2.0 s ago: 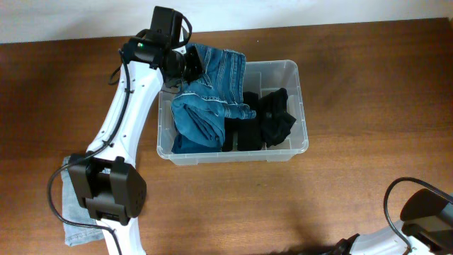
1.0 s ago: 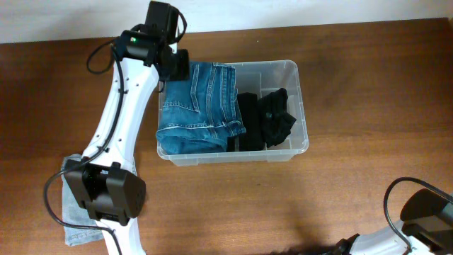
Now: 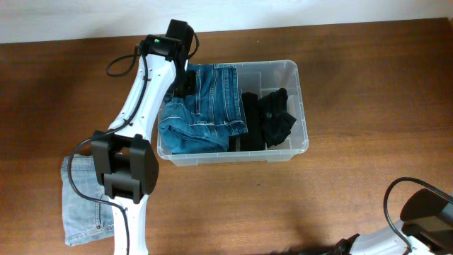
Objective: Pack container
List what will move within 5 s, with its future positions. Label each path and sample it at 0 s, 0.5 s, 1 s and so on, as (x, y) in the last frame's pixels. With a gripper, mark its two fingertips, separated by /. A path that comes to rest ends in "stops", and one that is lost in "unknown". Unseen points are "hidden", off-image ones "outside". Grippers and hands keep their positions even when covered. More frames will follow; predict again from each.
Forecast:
light blue folded jeans: (99, 196) (99, 196) (99, 196) (99, 196) (99, 196) (99, 196) (99, 196) (99, 196) (101, 195) (107, 194) (112, 192)
robot's left gripper: (177, 94)/(180, 94) (170, 87)/(175, 87) (183, 107)/(188, 107) (185, 116)/(190, 116) (133, 87)/(157, 83) (75, 112)/(98, 100) (55, 168)/(81, 150) (64, 210)/(83, 189) (48, 209)/(65, 187) (52, 204)/(75, 186) (75, 196)/(92, 181)

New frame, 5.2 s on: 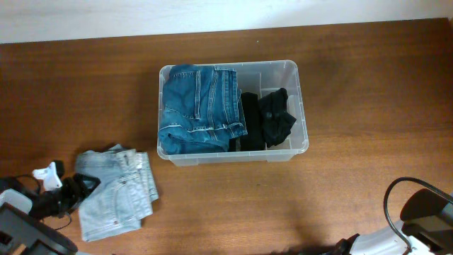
light blue folded jeans: (115, 192) (120, 187) (98, 166) (85, 95) (156, 30) (242, 30) (269, 55) (285, 83) (280, 108) (268, 114) (268, 114)
robot's left gripper: (90, 193)/(101, 181) (102, 186)/(104, 183) (84, 169)/(85, 165) (52, 68)/(56, 66) outside (228, 9)/(232, 6) (261, 43)/(265, 40) (278, 75)/(281, 71) (257, 93)/(271, 80) (220, 73)/(235, 64) (240, 84)/(244, 85)

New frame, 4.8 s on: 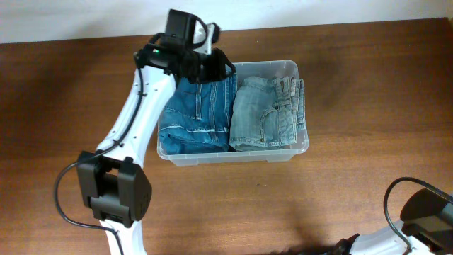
robot's left gripper: (230, 73)/(237, 72) (251, 91)/(253, 93) (258, 109)/(259, 110) (256, 98)/(257, 98) (210, 54)/(222, 64) (169, 32)/(205, 56) (93, 25)/(153, 49) (14, 31)/(100, 44) (32, 34)/(99, 37) (55, 86)/(109, 86) (73, 136)/(122, 133)

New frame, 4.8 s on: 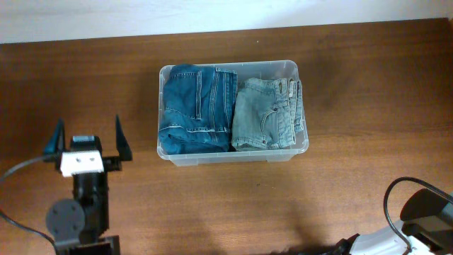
robot's left gripper: (65, 120)/(116, 118) (81, 151)/(127, 148) (94, 163)/(136, 160) (100, 168)/(141, 165) stops
robot's right gripper: outside outside outside outside outside outside outside outside (402, 57)/(449, 68) (364, 69)/(414, 64) (352, 94)/(400, 87)

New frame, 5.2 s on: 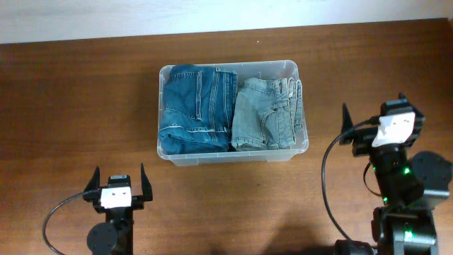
robot's right gripper: (343, 106)/(390, 97) (335, 123)/(380, 113) (331, 128)/(376, 117) (335, 128)/(379, 121) (328, 140)/(370, 134) (319, 147)/(358, 140) (316, 149)/(354, 143) (313, 154)/(349, 148) (311, 154)/(347, 147) stops

